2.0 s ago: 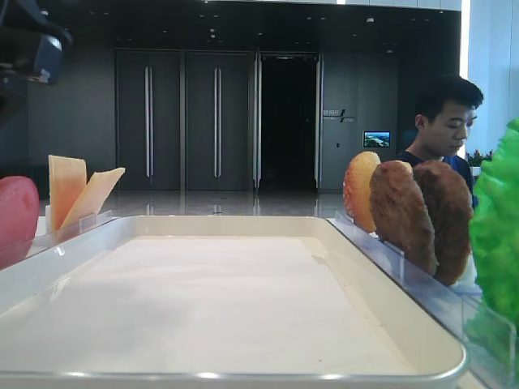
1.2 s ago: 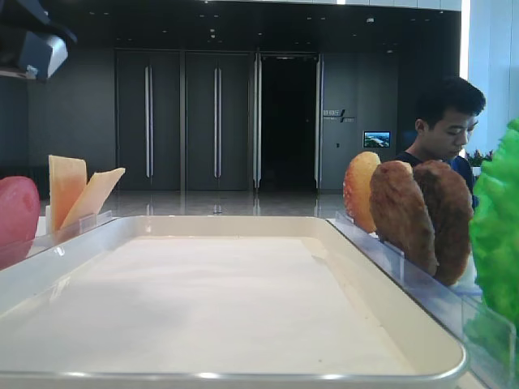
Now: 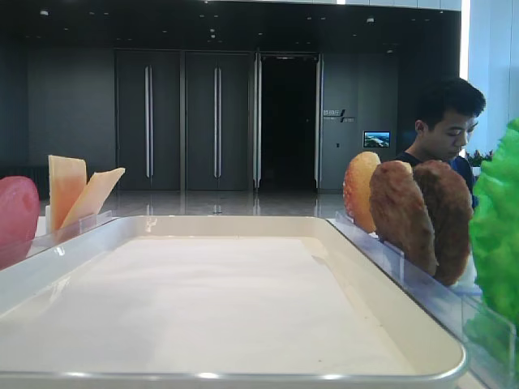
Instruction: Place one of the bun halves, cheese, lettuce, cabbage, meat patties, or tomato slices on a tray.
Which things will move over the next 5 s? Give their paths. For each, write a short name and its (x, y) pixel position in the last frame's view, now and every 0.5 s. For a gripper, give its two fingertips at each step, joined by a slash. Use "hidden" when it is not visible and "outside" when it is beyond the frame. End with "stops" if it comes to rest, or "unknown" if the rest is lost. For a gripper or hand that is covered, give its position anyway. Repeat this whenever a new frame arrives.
toasted bun half: hidden hidden (93, 105) (169, 149) (212, 219) (226, 238) (230, 257) (215, 281) (196, 306) (187, 318) (187, 318)
robot's left gripper: outside outside (85, 71)/(107, 64) (143, 132)/(165, 121) (194, 194)/(216, 182) (203, 206)/(223, 193) (208, 234)/(229, 220) (192, 245)/(233, 218) (138, 266)/(221, 220) (76, 231)/(168, 191) (1, 144)/(90, 114)

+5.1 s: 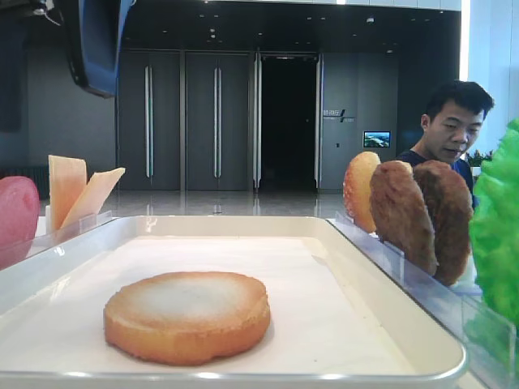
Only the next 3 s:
robot's left gripper: outside/(86, 108) outside/(30, 84) outside outside outside outside outside

